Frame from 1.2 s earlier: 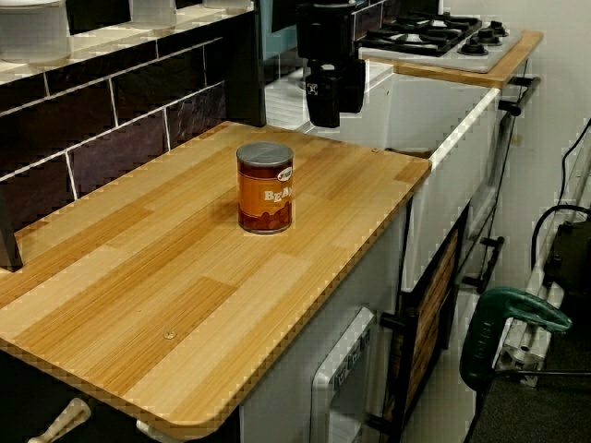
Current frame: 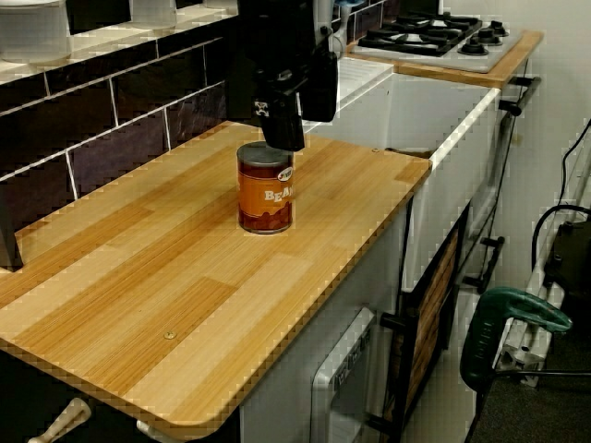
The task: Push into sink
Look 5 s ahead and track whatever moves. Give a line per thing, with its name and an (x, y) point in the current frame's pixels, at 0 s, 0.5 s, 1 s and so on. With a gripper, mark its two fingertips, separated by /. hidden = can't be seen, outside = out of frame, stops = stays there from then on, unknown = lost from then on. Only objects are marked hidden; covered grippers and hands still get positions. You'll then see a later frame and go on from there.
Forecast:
orange can of beans: (265, 188) (265, 188) (265, 188) (265, 188) (265, 188) (265, 188) (265, 188) (266, 188) (280, 175) (309, 150) (339, 125)
black robot gripper: (288, 147)/(319, 118) (251, 196)/(285, 164) (214, 245)/(252, 210) (176, 295)/(218, 257) (143, 276)/(184, 236) (126, 245)/(166, 205) (174, 235)/(210, 199) (226, 244)/(258, 209) (246, 219)/(277, 187) (301, 177)/(329, 146) (356, 134)/(382, 106)

